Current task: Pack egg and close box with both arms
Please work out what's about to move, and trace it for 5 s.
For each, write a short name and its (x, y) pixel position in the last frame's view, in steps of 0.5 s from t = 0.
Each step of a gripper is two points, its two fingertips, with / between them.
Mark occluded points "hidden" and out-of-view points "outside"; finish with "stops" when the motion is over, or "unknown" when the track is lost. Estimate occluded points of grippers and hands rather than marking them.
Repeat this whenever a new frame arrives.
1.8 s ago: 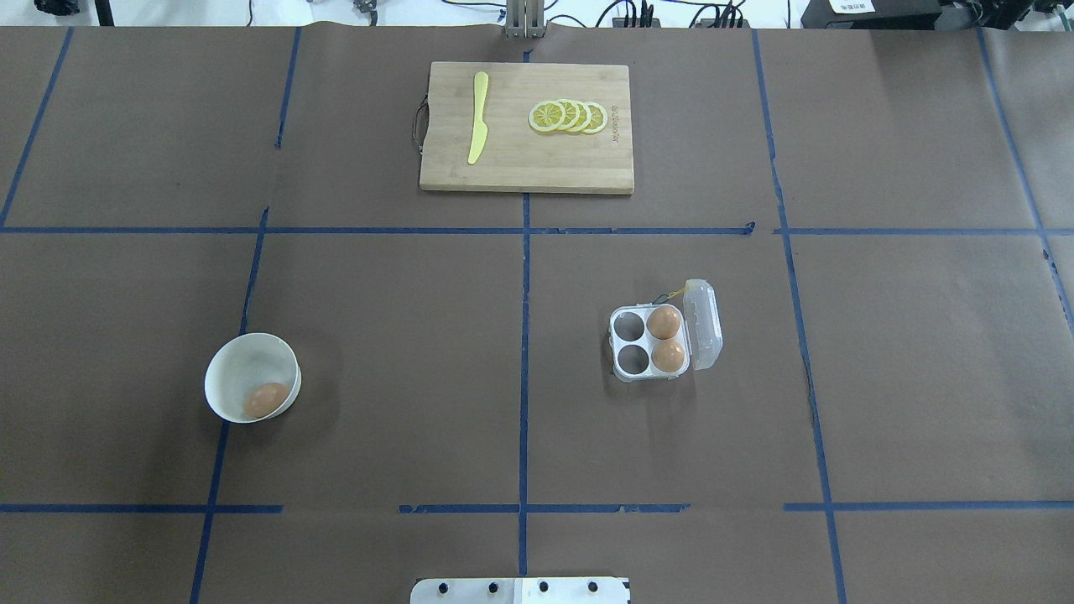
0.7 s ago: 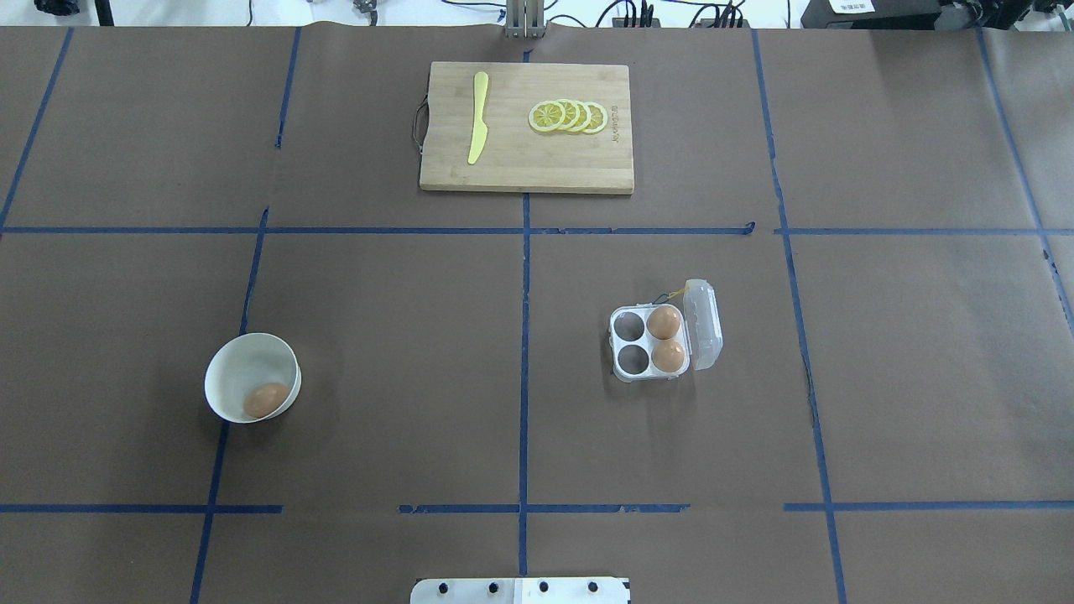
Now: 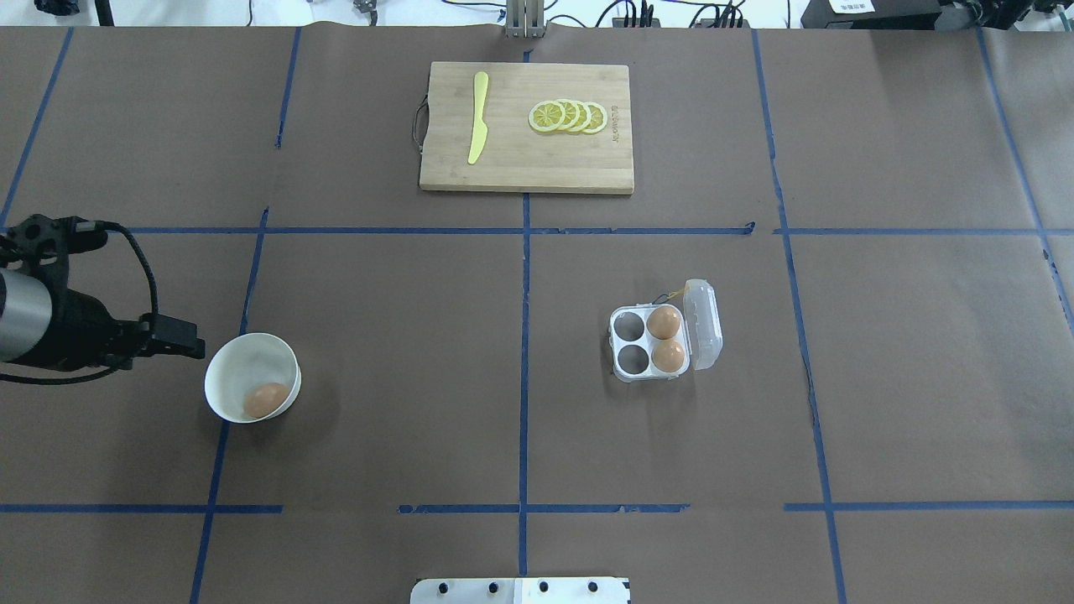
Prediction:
brown egg: (265, 399) (265, 399) (265, 399) (265, 399) (266, 399) (266, 401) (265, 405) (261, 394) (255, 377) (249, 360) (405, 342)
robot's left gripper: (132, 357)/(200, 349) (215, 378)/(277, 366) (222, 382)/(278, 371) (224, 388)/(277, 378) (239, 393)/(290, 383) (241, 395)/(292, 386) (241, 402)/(292, 393) (245, 407)/(293, 399) (247, 407)/(291, 399) (230, 367)/(278, 356) (380, 302)/(424, 283)

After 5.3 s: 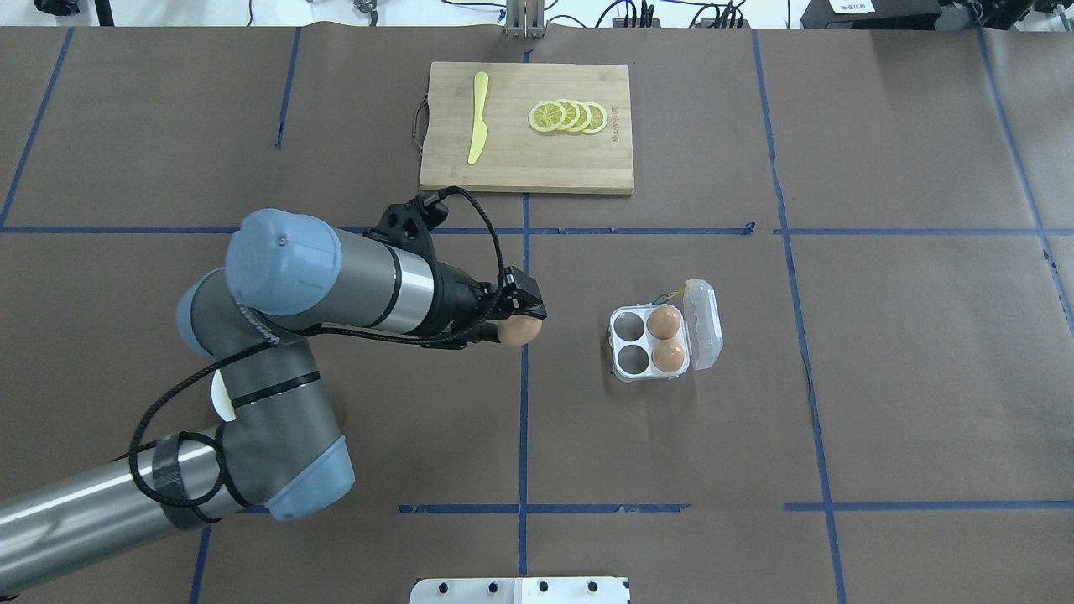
brown egg: (519, 329) (601, 338) (632, 332) (637, 344) (634, 357) stops
robot's left gripper: (498, 331)/(537, 311) (592, 345)/(631, 326) (615, 338)/(652, 320) (616, 338)/(662, 316) (583, 322)/(637, 296) (481, 305)/(539, 275) (333, 218)/(401, 194) (191, 176)/(264, 164) (106, 186)/(179, 191) (19, 193)/(87, 207) outside/(1, 209)
robot's right gripper: outside outside outside outside outside (980, 228)/(1042, 241) (849, 301)/(870, 305) (768, 332)/(768, 332) (654, 339)/(654, 339) (626, 297)/(643, 299) (744, 209)/(812, 215)

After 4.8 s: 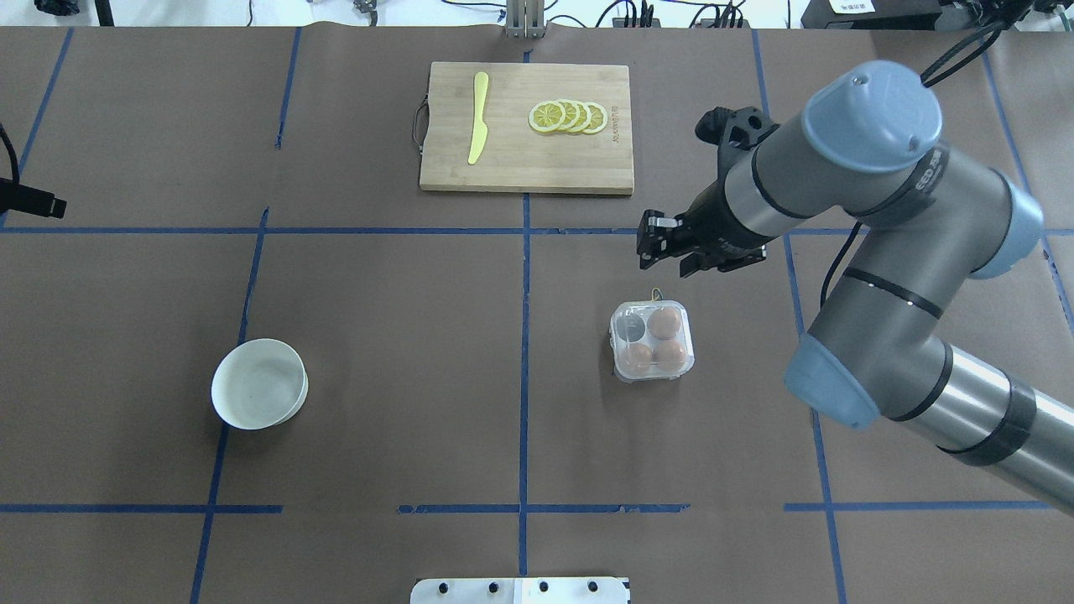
robot's left gripper: outside/(30, 209) outside outside outside outside outside outside outside stops
robot's right gripper: (683, 236)/(731, 244) (871, 205)/(945, 197) outside outside outside outside outside outside stops

